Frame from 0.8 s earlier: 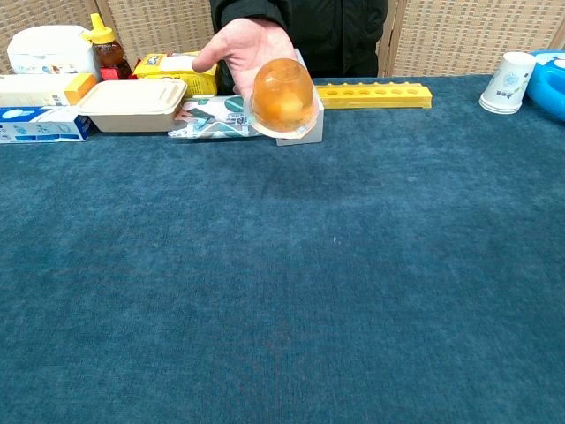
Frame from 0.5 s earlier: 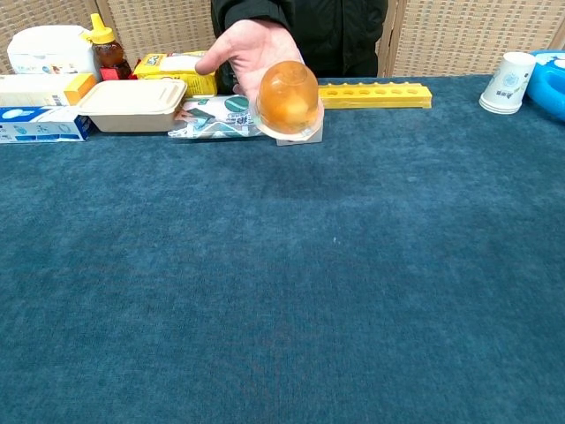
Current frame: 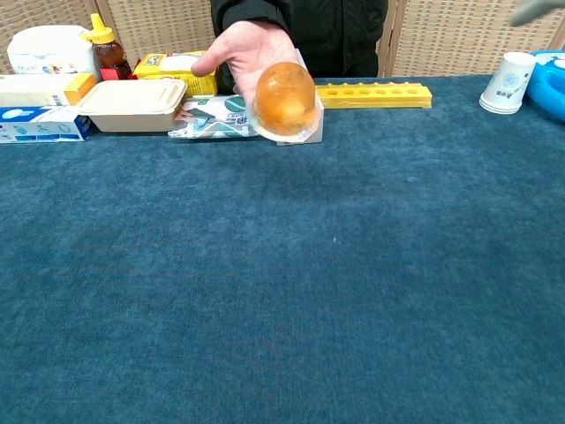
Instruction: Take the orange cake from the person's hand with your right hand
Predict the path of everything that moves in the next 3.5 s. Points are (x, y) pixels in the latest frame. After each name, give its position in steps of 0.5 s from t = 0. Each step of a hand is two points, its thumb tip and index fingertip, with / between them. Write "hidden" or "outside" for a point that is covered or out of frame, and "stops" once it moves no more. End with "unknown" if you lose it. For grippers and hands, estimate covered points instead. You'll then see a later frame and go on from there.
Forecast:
orange jelly cup: (285, 102) (288, 101) (294, 85) (290, 71) (347, 31) (419, 127) (411, 193) (411, 196)
human hand: (194, 72)/(285, 135) (195, 72)/(289, 133) (198, 62)/(292, 122) (187, 53)/(285, 113) (191, 51)/(282, 102) (176, 49)/(264, 106) (178, 50)/(267, 109) (174, 49)/(259, 106)
robot hand: (563, 110)/(512, 22) (374, 118)/(308, 22) (305, 132)/(262, 59) (296, 107)/(262, 50) (355, 64)/(308, 4) (427, 160)/(389, 112) (440, 202)/(388, 141) (516, 107)/(563, 40)

